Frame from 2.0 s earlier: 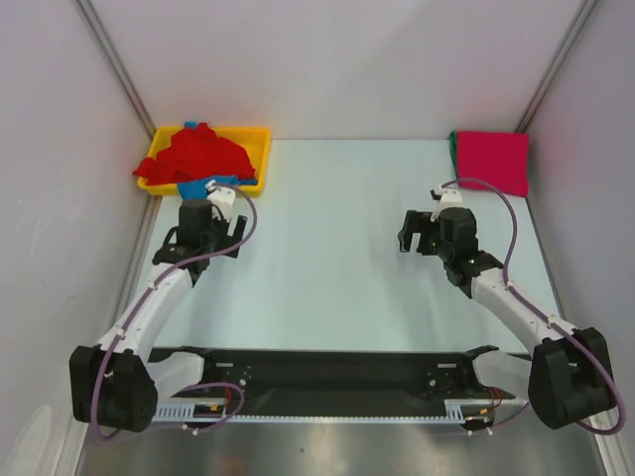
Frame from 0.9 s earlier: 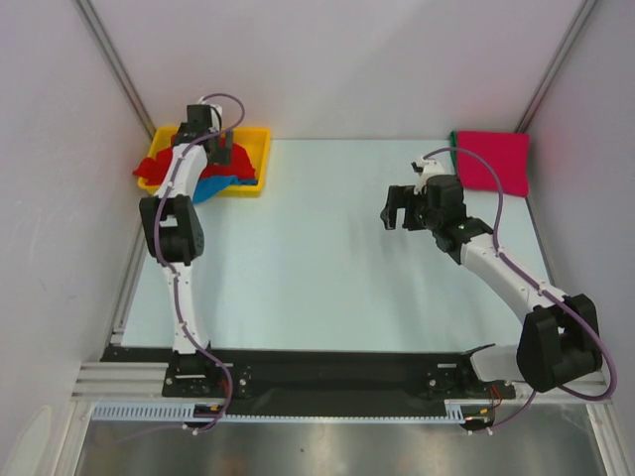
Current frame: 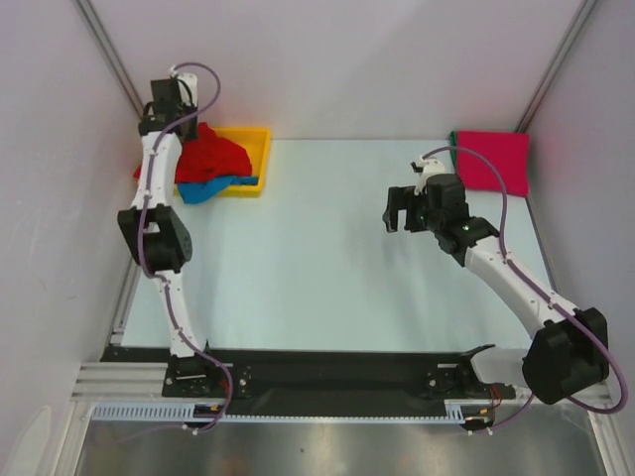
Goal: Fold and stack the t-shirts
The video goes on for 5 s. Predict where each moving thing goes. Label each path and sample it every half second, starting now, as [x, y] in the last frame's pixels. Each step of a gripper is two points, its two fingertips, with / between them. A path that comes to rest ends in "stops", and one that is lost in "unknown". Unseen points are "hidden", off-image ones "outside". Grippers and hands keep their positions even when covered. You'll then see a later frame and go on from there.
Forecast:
red t-shirt: [196, 154] [216, 156] [288, 238] [309, 275] [309, 275] [312, 272] [336, 262] [349, 267] [352, 268] [355, 236] [415, 260]
robot's left gripper: [190, 133]/[190, 133] [208, 91]/[208, 91] [276, 168]/[276, 168] [269, 191]/[291, 204] [229, 247]/[249, 253] [236, 260]/[256, 268] [237, 247]/[257, 256] [248, 261]/[267, 272] [238, 259]/[258, 268] [233, 237]/[253, 246] [299, 252]/[313, 273]
robot's right gripper: [384, 217]/[416, 213] [368, 199]/[400, 191] [374, 203]/[407, 194] [345, 255]/[362, 245] [292, 294]/[305, 276] [332, 253]/[332, 253] [463, 213]/[492, 219] [327, 235]/[353, 226] [328, 244]/[331, 243] [350, 153]/[350, 153] [478, 209]/[478, 209]

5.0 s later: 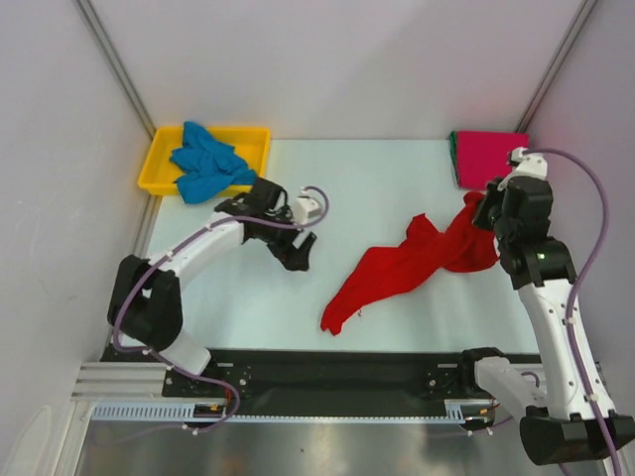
red t-shirt: [415, 260] [417, 266] [414, 260] [391, 209] [362, 81] [362, 182] [362, 213] [362, 213] [361, 213] [353, 201] [348, 172]
robot's left gripper: [292, 249]/[308, 268] [335, 294]/[340, 324] [330, 306]/[331, 313] [285, 205]/[285, 205] [228, 79]/[228, 79] [263, 257]/[265, 261] [250, 280]/[255, 299] [248, 276]/[255, 289] [247, 273]/[247, 273] [209, 197]/[209, 197] [196, 121]/[196, 121]
robot's right gripper: [481, 203]/[481, 203] [473, 227]/[473, 227] [473, 227]/[473, 227] [478, 162]/[478, 162] [476, 40]/[476, 40] [430, 251]/[430, 251] [452, 251]/[471, 264] [415, 235]/[429, 237] [433, 236]/[433, 236] [477, 203]/[477, 203] [485, 125]/[485, 125]

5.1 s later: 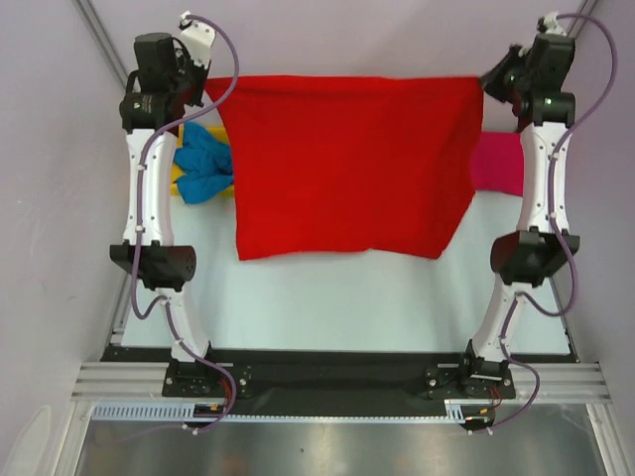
red t-shirt: [347, 164] [377, 66] [375, 188] [370, 250] [368, 254] [368, 254] [363, 246] [356, 237] stops
robot's left gripper: [195, 83]/[195, 83] [182, 32]/[182, 32] [230, 215]/[230, 215] [224, 297]/[224, 297] [219, 296]/[219, 296] [221, 287]/[221, 287] [222, 289]/[222, 289] [233, 285]/[233, 285] [242, 275]/[242, 275] [261, 245]/[274, 272] [278, 191]/[301, 205]
robot's right gripper: [483, 80]/[483, 80] [552, 6]/[552, 6] [486, 226]/[486, 226] [454, 302]/[454, 302] [447, 300]/[463, 322] [466, 245]/[487, 257] [460, 215]/[461, 215] [421, 173]/[435, 175] [448, 216]/[467, 223] [460, 270]/[476, 281] [461, 265]/[472, 275]

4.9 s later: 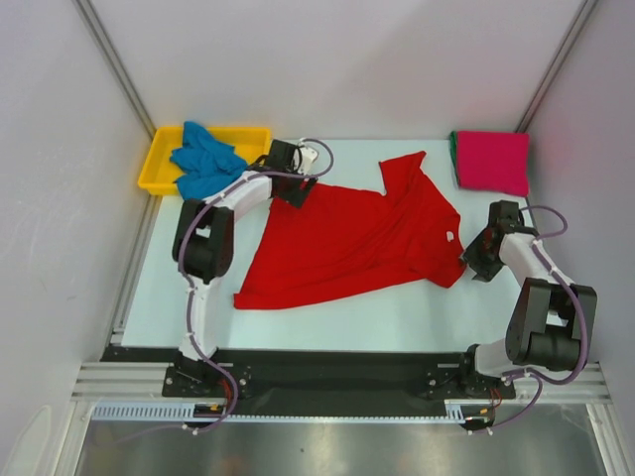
red t-shirt: [357, 236] [357, 236] [358, 232] [364, 232] [364, 232] [364, 232] [364, 232] [365, 229] [369, 222] stops
robot's left gripper: [280, 188]/[302, 202] [289, 192]/[290, 193] [262, 186]/[262, 186] [266, 184]/[268, 185] [281, 184]/[293, 194] [256, 296]/[260, 315] [251, 300]/[252, 304] [250, 286]/[250, 286] [259, 236]/[259, 236] [261, 227]/[261, 227] [256, 208]/[267, 223]
robot's right gripper: [462, 267]/[474, 276] [456, 274]/[459, 277] [469, 280]/[469, 280] [475, 283]/[489, 294] [451, 260]/[468, 267] [443, 281]/[455, 287] [447, 283]/[447, 283] [459, 273]/[459, 273] [469, 246]/[469, 246] [464, 236]/[464, 236] [470, 228]/[485, 235]

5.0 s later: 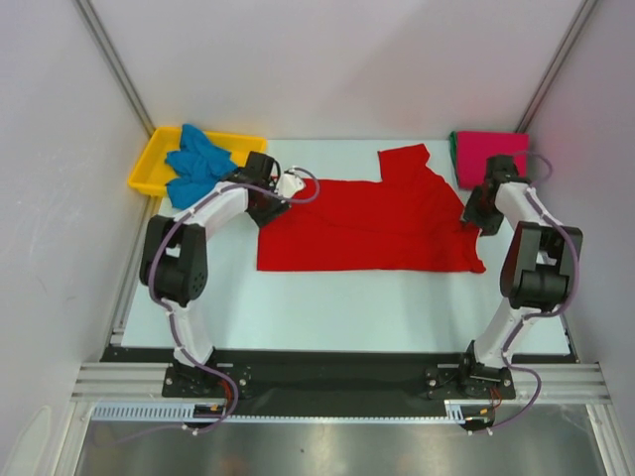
red t-shirt: [370, 218] [370, 218] [370, 218] [368, 241] [367, 260] [367, 261] [367, 261] [367, 262] [366, 266] [366, 283] [365, 277]
robot's left gripper: [256, 207]/[267, 223] [268, 256]/[274, 274] [267, 259]/[267, 259] [254, 285]/[254, 285] [239, 287]/[244, 314] [251, 199]/[267, 211] [251, 209]/[265, 220] [262, 221]/[262, 221] [253, 221]/[253, 221] [253, 268]/[253, 268] [259, 240]/[259, 240]
robot's right gripper: [466, 227]/[482, 234] [473, 269]/[484, 279] [488, 271]/[488, 271] [488, 298]/[488, 298] [501, 292]/[507, 310] [441, 177]/[463, 185] [414, 191]/[430, 194] [417, 189]/[417, 189] [435, 197]/[435, 197] [448, 268]/[448, 268] [470, 248]/[470, 248]

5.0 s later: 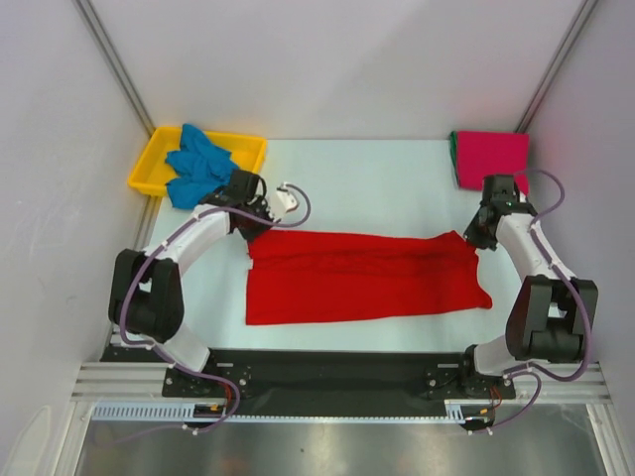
red t-shirt: [365, 277] [367, 285] [367, 285] [367, 285] [367, 283] [367, 273] [364, 274] [359, 270] [347, 248] [347, 248] [348, 254]
robot's left gripper: [260, 234]/[260, 234] [259, 274]/[259, 274] [253, 251]/[261, 267] [252, 247]/[264, 260] [260, 258]/[260, 258] [254, 259]/[255, 260] [245, 257]/[254, 265] [257, 265]/[257, 265] [273, 299]/[274, 300] [298, 323]/[299, 328] [293, 319]/[296, 340]
robot's right gripper: [472, 244]/[472, 244] [462, 282]/[462, 282] [463, 256]/[480, 266] [452, 231]/[466, 237] [464, 236]/[464, 236] [445, 205]/[461, 214] [483, 258]/[497, 271] [471, 269]/[471, 269] [420, 176]/[420, 176] [395, 152]/[401, 157] [416, 143]/[429, 152]

